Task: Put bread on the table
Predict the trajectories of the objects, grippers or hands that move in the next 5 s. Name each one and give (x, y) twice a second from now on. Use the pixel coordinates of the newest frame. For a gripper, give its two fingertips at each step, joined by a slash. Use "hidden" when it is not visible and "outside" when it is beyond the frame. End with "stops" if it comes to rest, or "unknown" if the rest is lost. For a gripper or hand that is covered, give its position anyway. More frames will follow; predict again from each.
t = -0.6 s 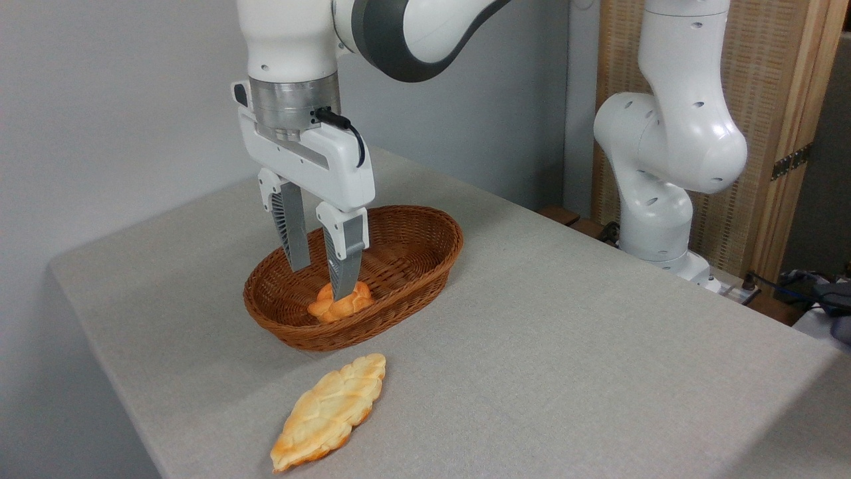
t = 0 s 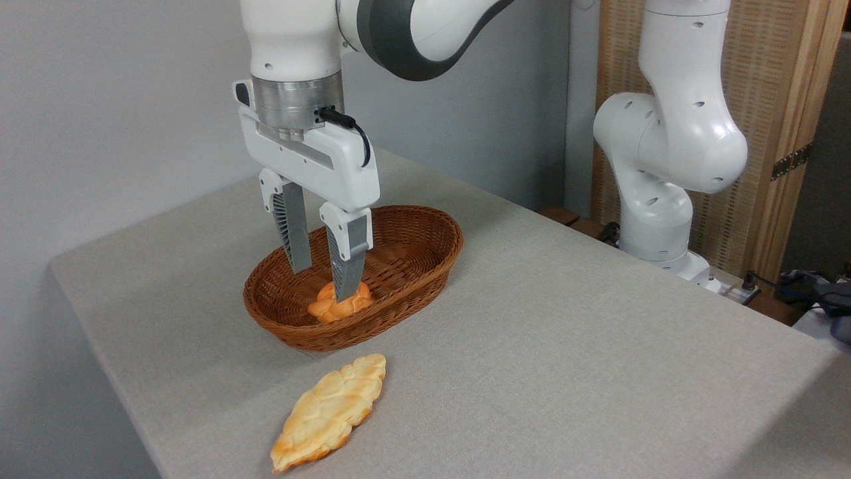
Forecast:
orange knotted bread roll: (340, 303) (340, 303) (340, 303) (336, 304) (333, 304) (329, 302) (326, 288) (323, 274) (356, 293) (403, 332) (409, 356)
robot gripper: (300, 270)/(340, 302) (290, 262)/(338, 286) (284, 258)/(338, 275) (294, 272)/(345, 289) (304, 287)/(353, 302) (312, 294)/(357, 309) (309, 276)/(348, 290) (306, 258)/(339, 271) (337, 274)/(371, 289) (382, 311)/(422, 328) (386, 335)/(436, 347)

